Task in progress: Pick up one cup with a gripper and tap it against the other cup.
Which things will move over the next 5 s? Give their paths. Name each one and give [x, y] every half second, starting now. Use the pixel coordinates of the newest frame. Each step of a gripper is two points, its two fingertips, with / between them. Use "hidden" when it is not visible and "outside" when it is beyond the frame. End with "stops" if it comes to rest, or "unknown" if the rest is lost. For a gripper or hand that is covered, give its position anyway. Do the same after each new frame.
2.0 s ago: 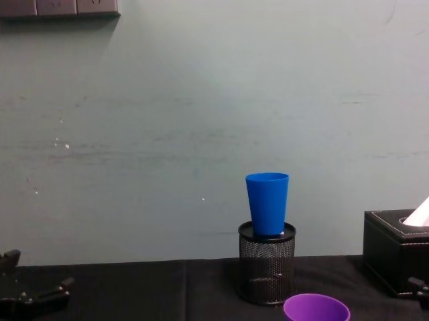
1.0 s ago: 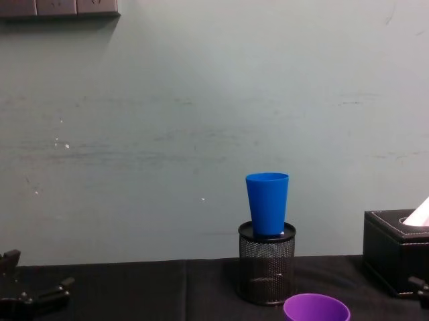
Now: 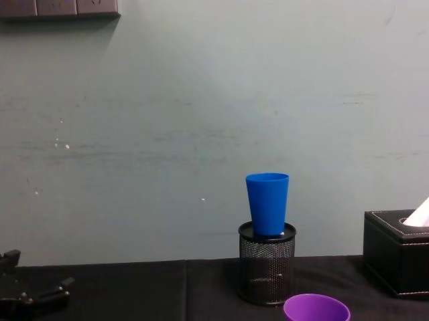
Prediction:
purple plastic cup: [316, 318] [316, 318] [316, 318] [315, 316] [313, 297] [308, 256] [302, 233] stops
robot's right gripper: outside outside/[339, 309] outside/[323, 304] outside/[318, 307] [286, 285]/[314, 264] [282, 230]/[311, 216] [272, 209]/[301, 196] stops

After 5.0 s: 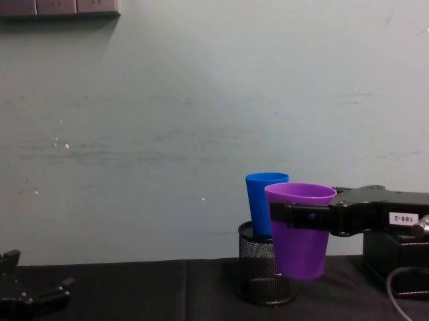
purple plastic cup: [300, 230] [300, 230] [300, 230] [300, 230] [293, 236] [282, 236] [273, 221] [277, 214] [278, 207] [277, 204] [277, 204]
robot's right gripper: [273, 210]/[301, 197] [273, 210]/[301, 197] [273, 210]/[301, 197] [273, 210]/[301, 197] [269, 212]/[298, 200] [258, 223]/[286, 210] [250, 206]/[277, 195] [256, 197]/[283, 188] [254, 189]/[281, 182] stops

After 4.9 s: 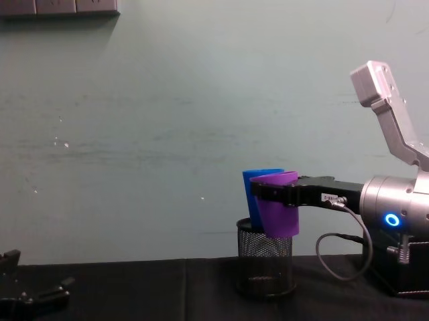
purple plastic cup: [277, 204] [277, 204] [277, 204] [277, 204] [277, 204] [277, 204] [277, 204] [274, 210] [274, 222] [279, 251] [289, 289]
robot's right gripper: [253, 187]/[280, 181] [253, 187]/[280, 181] [253, 187]/[280, 181] [253, 187]/[280, 181] [253, 187]/[280, 181] [253, 187]/[280, 181] [253, 187]/[280, 181] [253, 187]/[280, 181] [245, 205]/[272, 197] [251, 226]/[279, 214] [259, 275]/[289, 259]

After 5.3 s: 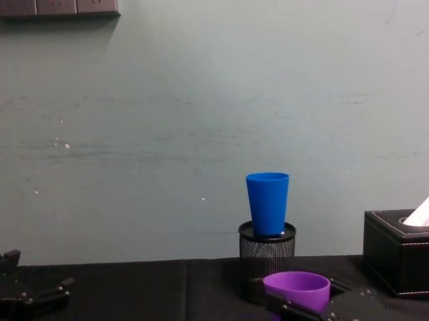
purple plastic cup: [297, 308] [297, 316] stops
robot's right gripper: [269, 298]/[299, 282] [270, 316]/[299, 298] [267, 316]/[299, 296] [264, 320]/[304, 294] [265, 272]/[305, 252] [320, 230]/[372, 221] [350, 276]/[406, 269] [346, 275]/[401, 268] stops

